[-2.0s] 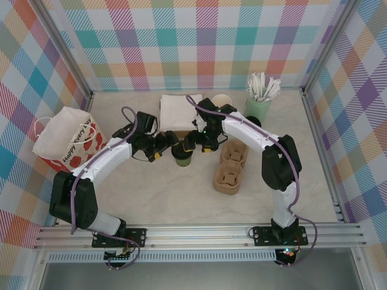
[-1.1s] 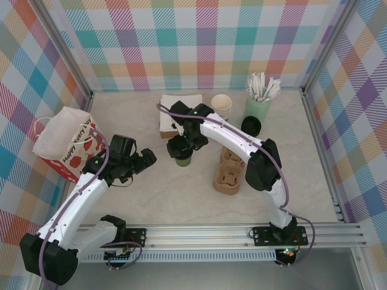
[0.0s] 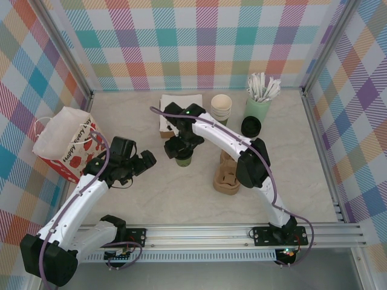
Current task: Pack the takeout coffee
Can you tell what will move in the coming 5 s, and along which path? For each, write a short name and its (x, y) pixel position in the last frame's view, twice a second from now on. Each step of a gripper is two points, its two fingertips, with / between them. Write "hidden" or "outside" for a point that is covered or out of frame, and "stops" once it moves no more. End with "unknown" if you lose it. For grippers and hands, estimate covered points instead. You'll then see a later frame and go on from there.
green coffee cup with black lid: (183, 154) (183, 154) (184, 154) (187, 151) (200, 143) (244, 130) (277, 145) (271, 144) stops
robot's left gripper: (132, 174)/(151, 161) (132, 174)/(151, 161) (132, 174)/(151, 161) (132, 174)/(151, 161) (134, 170)/(153, 158) (135, 169)/(154, 158) (136, 168)/(154, 157) (136, 168)/(155, 157) (135, 166)/(155, 156) (121, 141)/(145, 134) (70, 123)/(99, 116)
robot's right gripper: (173, 155)/(192, 146) (174, 158)/(192, 148) (176, 158)/(191, 149) (178, 156)/(193, 147) (187, 146)/(204, 139) (235, 129)/(255, 128) (267, 141)/(286, 145) (262, 140)/(279, 145) (259, 138)/(279, 143) (266, 132)/(288, 138) (259, 134)/(279, 142)

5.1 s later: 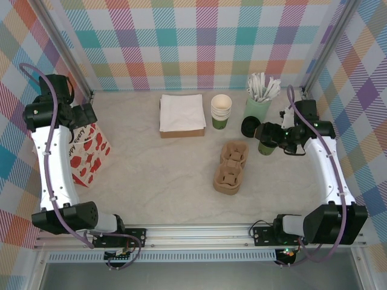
red and white paper bag: (71, 147) (71, 147) (72, 145) (88, 152) (121, 158) (150, 157) (159, 155) (164, 154) stops
robot's left gripper: (58, 125)/(87, 117) (66, 133)/(88, 123) (77, 128)/(85, 125) (91, 128)/(93, 127) (127, 136)/(128, 136) (171, 130)/(172, 130) (171, 128)/(190, 131) (149, 124)/(175, 123) (107, 159)/(131, 150) (108, 162)/(132, 153) (108, 162)/(133, 152)
robot's right gripper: (258, 136)/(277, 143) (255, 138)/(273, 146) (254, 137)/(272, 146) (253, 137)/(271, 146) (248, 139)/(265, 147) (247, 143)/(266, 149) (248, 142)/(268, 144) (238, 149)/(256, 142) (229, 168)/(242, 153) (228, 171)/(237, 160) (230, 168)/(235, 162)

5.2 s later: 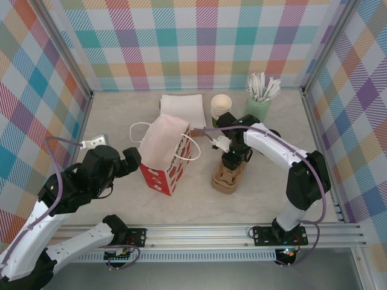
red and white paper bag: (164, 154) (164, 154) (164, 154) (164, 154) (164, 154) (164, 154) (166, 155) (170, 153) (173, 152) (175, 152) (178, 151)
brown pulp cup carrier: (230, 166) (236, 158) (234, 137) (199, 126) (168, 126) (160, 129) (163, 133) (166, 136) (169, 138) (171, 140) (173, 143)
robot's left gripper: (110, 161)/(135, 152) (119, 158)/(142, 149) (126, 160)/(148, 150) (130, 161)/(150, 153) (130, 165)/(148, 157) (130, 165)/(148, 158) (126, 168)/(145, 161) (129, 167)/(148, 161) (133, 166)/(152, 160) stops
robot's right gripper: (231, 167)/(235, 160) (238, 160)/(242, 154) (238, 136)/(243, 132) (195, 127)/(199, 124) (165, 129)/(168, 127) (161, 132)/(164, 131) (166, 135)/(169, 133) (169, 136)/(173, 134) (168, 137)/(172, 135) (170, 138)/(174, 136) (177, 142)/(180, 139)

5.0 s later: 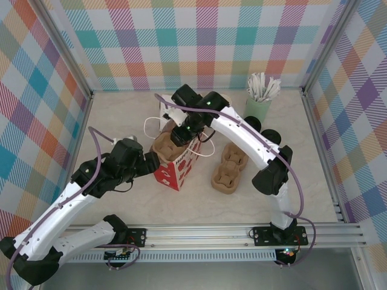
brown pulp cup carrier: (173, 143) (177, 145) (181, 147) (181, 148) (178, 150) (178, 152) (179, 154) (180, 156) (179, 157) (179, 155) hidden
robot's left gripper: (135, 165)/(154, 159) (139, 161)/(157, 157) (134, 152)/(155, 145) (149, 148)/(163, 144) (155, 146)/(159, 146) (154, 145)/(155, 145) (156, 145)/(157, 145) (156, 146)/(157, 146) (156, 146)/(157, 146) (159, 146)/(159, 145) (161, 147)/(161, 147)
robot's right gripper: (176, 142)/(180, 139) (182, 146)/(185, 142) (185, 147)/(189, 143) (184, 149)/(187, 144) (182, 150)/(185, 145) (182, 150)/(185, 146) (184, 154)/(187, 150) (184, 156)/(187, 152) (184, 158)/(187, 153) (183, 155)/(186, 151) (183, 154)/(186, 150)

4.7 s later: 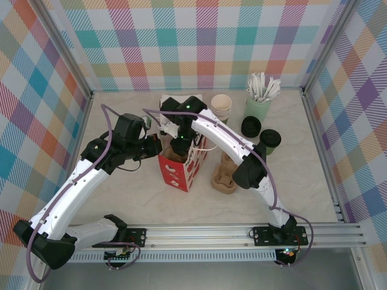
red and white paper bag: (182, 150) (182, 150) (182, 151) (183, 151) (181, 151) (177, 150) (176, 150) stops
robot's left gripper: (161, 146)/(161, 146) (162, 148)/(163, 148) (162, 148)/(162, 148) (161, 148)/(162, 147) (158, 148)/(159, 148) (155, 149)/(155, 149) (154, 149)/(154, 149) (152, 149)/(153, 149) (144, 145)/(157, 142) (142, 120)/(162, 118) (153, 111)/(171, 114)
robot's right gripper: (181, 154)/(185, 149) (183, 155)/(187, 151) (187, 160)/(191, 155) (184, 161)/(192, 150) (180, 146)/(193, 132) (182, 126)/(199, 114) (193, 104)/(215, 94) (241, 105)/(266, 105) (259, 137)/(283, 141) (256, 146)/(280, 150) (255, 148)/(279, 150)

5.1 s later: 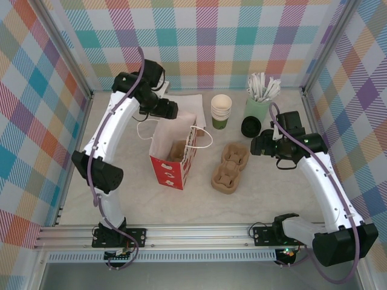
red and white paper bag: (174, 149) (174, 149) (171, 149) (169, 150) (167, 151) stops
brown pulp cup carrier: (177, 159) (177, 159) (174, 159) (171, 159) (167, 159) stops
robot's left gripper: (154, 112)/(172, 115) (162, 115)/(167, 116) (161, 122)/(162, 122) (154, 125)/(154, 125) (142, 126)/(143, 124) (125, 132)/(140, 119) (119, 136)/(139, 123) (122, 146)/(142, 133) stops
robot's right gripper: (255, 148)/(279, 150) (255, 148)/(279, 150) (259, 147)/(283, 149) (262, 147)/(286, 151) (260, 148)/(282, 152) (260, 148)/(281, 152) (258, 147)/(279, 151) (257, 141)/(277, 145) (257, 137)/(276, 140) (259, 138)/(277, 140) (263, 140)/(282, 144)

